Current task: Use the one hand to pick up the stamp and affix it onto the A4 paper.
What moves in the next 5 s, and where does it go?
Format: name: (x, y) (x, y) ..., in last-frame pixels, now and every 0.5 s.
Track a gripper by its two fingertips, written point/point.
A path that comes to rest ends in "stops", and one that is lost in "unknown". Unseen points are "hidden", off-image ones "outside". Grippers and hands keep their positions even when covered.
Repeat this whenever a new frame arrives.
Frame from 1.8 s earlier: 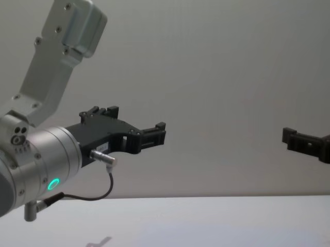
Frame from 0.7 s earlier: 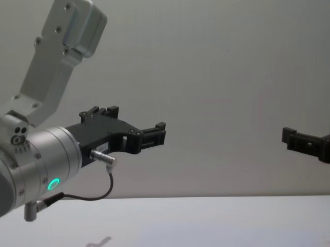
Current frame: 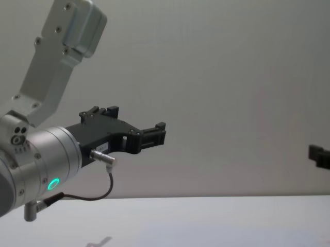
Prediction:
right gripper: (312, 152)/(329, 136) outside outside outside outside outside outside outside outside outside (311, 221)/(325, 217)

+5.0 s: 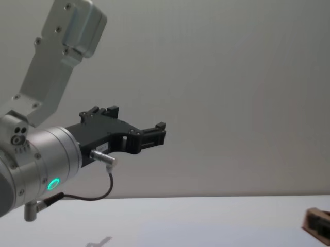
wooden stamp: (319, 227) (263, 236) (208, 245) hidden hidden hidden hidden hidden hidden hidden (166, 215)
right gripper: (311, 221)/(325, 217) (256, 233)/(270, 231) (200, 245)/(215, 244) outside outside outside outside outside outside outside (157, 211)/(174, 205)

